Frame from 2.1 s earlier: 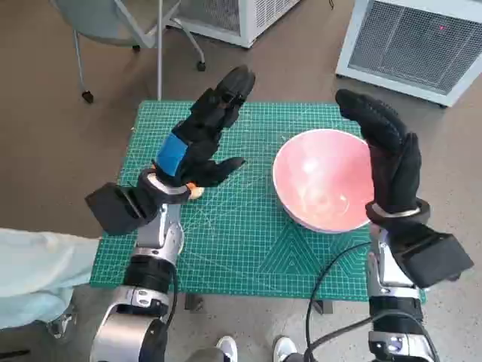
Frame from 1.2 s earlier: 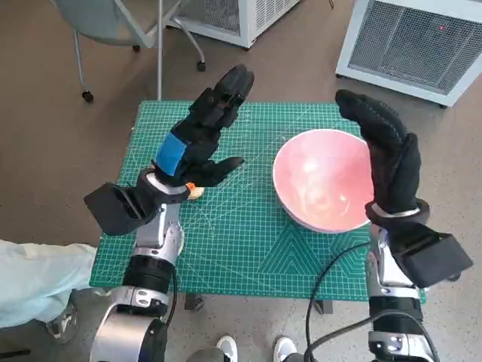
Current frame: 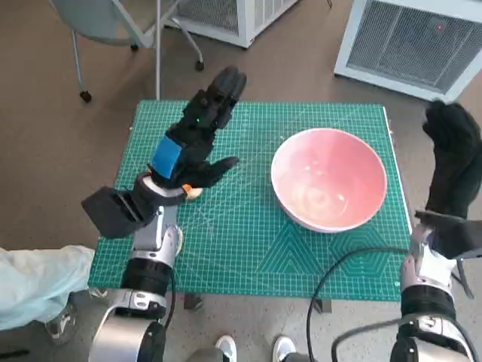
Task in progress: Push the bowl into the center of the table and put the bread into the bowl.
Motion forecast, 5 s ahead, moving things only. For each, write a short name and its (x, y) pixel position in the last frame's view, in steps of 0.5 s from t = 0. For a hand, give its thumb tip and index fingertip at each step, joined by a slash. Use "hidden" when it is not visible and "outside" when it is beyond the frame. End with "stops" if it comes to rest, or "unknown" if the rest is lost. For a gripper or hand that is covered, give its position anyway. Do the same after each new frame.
pink bowl: (329, 181) (329, 181) (322, 182) (306, 183) (289, 184) (273, 185) stops
hand on the left: (237, 159)/(242, 75) (234, 158)/(238, 76) (230, 158)/(231, 78) (226, 162)/(223, 81) (216, 166)/(212, 87) (206, 171)/(202, 93) (204, 170)/(199, 94) (207, 166)/(204, 89) (213, 164)/(209, 81) (213, 167)/(209, 81) (201, 177)/(204, 107)
hand on the right: (480, 143)/(439, 103) (463, 146)/(424, 124) (431, 145)/(396, 135) (398, 139)/(365, 134) (378, 131)/(345, 129) (357, 124)/(326, 123) (371, 107)/(329, 101) (393, 104)/(330, 82) (397, 125)/(324, 91) (398, 132)/(322, 95) (398, 131)/(322, 95)

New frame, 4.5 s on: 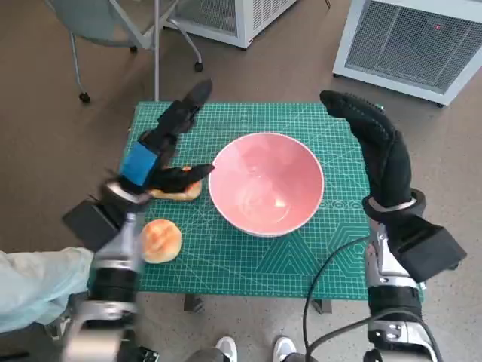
oblong striped bread: (177, 183) (177, 183) (177, 183) (177, 183) (177, 183) (179, 177) (187, 149) (213, 136) (268, 170) (273, 187) (269, 191)
hand on the left: (213, 167)/(209, 81) (201, 177)/(204, 107) (190, 188)/(199, 132) (178, 198)/(194, 157) (182, 204)/(196, 161) (183, 195)/(195, 156) (177, 162)/(205, 130) (208, 156)/(231, 113) (257, 184)/(293, 150) (264, 202)/(297, 170) (260, 208)/(298, 169)
hand on the right: (398, 132)/(322, 95) (398, 131)/(322, 95) (397, 130)/(321, 95) (397, 129)/(320, 95) (395, 132)/(319, 98) (398, 134)/(321, 99) (401, 134)/(323, 98) (404, 133)/(325, 98) (398, 141)/(320, 107) (400, 145)/(324, 109) (400, 147)/(326, 110)

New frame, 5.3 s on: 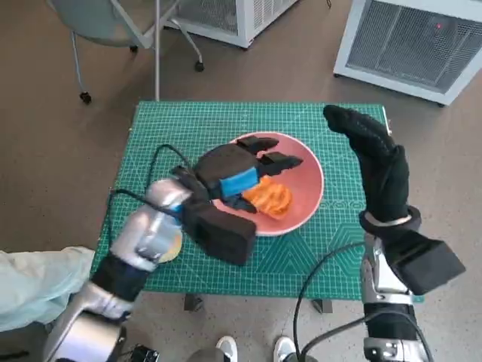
round bread bun: (161, 241) (161, 241) (161, 241) (161, 241) (161, 241) (160, 242) (159, 243) (153, 211) (156, 194) (160, 189) (171, 178)
hand on the left: (256, 210)/(302, 161) (203, 222)/(250, 144) (145, 235)/(185, 152) (140, 259)/(178, 184) (145, 263)/(188, 199) (147, 259)/(186, 214) (150, 255)/(185, 229) (150, 219)/(173, 201) (154, 202)/(174, 185) (158, 197)/(179, 180) (169, 186)/(193, 168)
hand on the right: (400, 146)/(325, 109) (398, 146)/(324, 109) (395, 149)/(321, 112) (389, 143)/(316, 110) (389, 141)/(315, 109) (393, 141)/(317, 109) (397, 141)/(320, 108) (398, 145)/(321, 111) (401, 147)/(323, 112) (402, 152)/(326, 117) (401, 152)/(327, 117)

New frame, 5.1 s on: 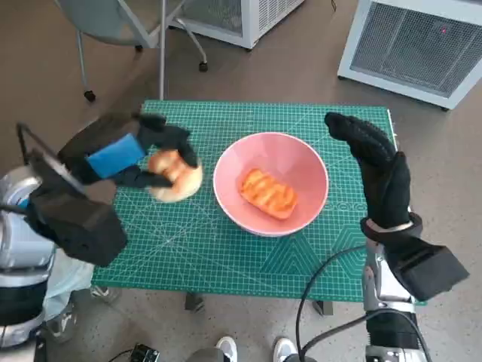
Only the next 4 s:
round bread bun: (174, 175) (215, 146) (256, 146) (274, 157) (281, 166) (284, 173) (280, 170) stops
hand on the left: (172, 184)/(196, 165) (214, 158)/(243, 140) (255, 157)/(285, 144) (272, 166)/(302, 152) (275, 172)/(308, 148) (277, 176)/(314, 138) (271, 167)/(308, 99) (237, 155)/(260, 65) (221, 149)/(225, 60)
hand on the right: (401, 152)/(328, 117) (402, 158)/(328, 121) (405, 162)/(333, 124) (409, 162)/(337, 125) (411, 161)/(339, 124) (413, 160)/(341, 122) (419, 153)/(345, 116) (424, 139)/(346, 100) (423, 121)/(342, 78)

